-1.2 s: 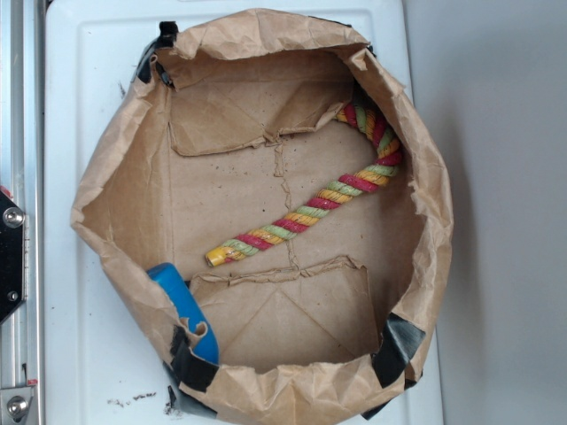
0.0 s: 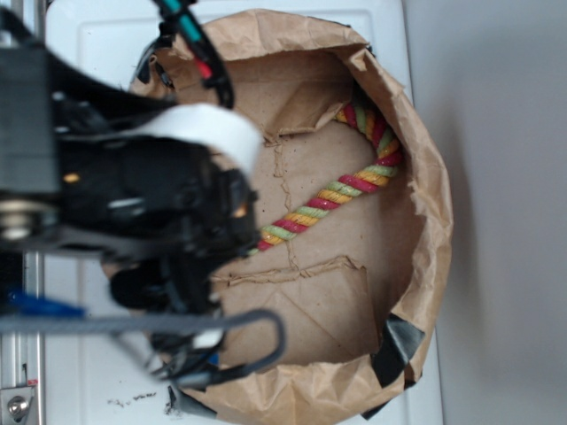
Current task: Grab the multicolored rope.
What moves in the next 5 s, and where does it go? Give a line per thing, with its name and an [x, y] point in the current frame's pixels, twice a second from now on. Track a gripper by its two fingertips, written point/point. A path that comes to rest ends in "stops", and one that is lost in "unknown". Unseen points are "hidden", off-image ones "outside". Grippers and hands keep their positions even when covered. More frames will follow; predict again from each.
black robot gripper: [202, 274]/[204, 195] [262, 244]/[260, 164] [302, 225]/[296, 145] [310, 222]/[302, 142] [372, 211]/[353, 129] [381, 204]/[363, 126] [377, 201]/[359, 128] [348, 212]/[337, 151] [328, 221]/[322, 166] [330, 226]/[322, 157] [337, 235]/[328, 152]

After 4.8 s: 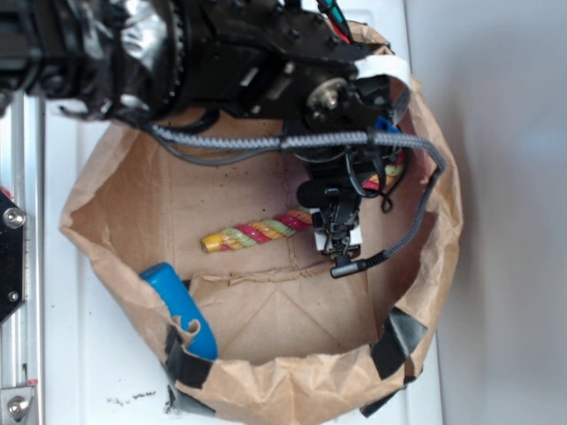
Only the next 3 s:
multicolored rope: [328, 195] [328, 195] [330, 197] [329, 193] [324, 189] [301, 212] [270, 252]
black robot gripper: [335, 233]/[326, 151] [340, 236]/[331, 154] [348, 236]/[338, 158] [343, 215]/[338, 174] [338, 202]/[335, 179] [314, 227]/[311, 200] [277, 270]/[275, 236]

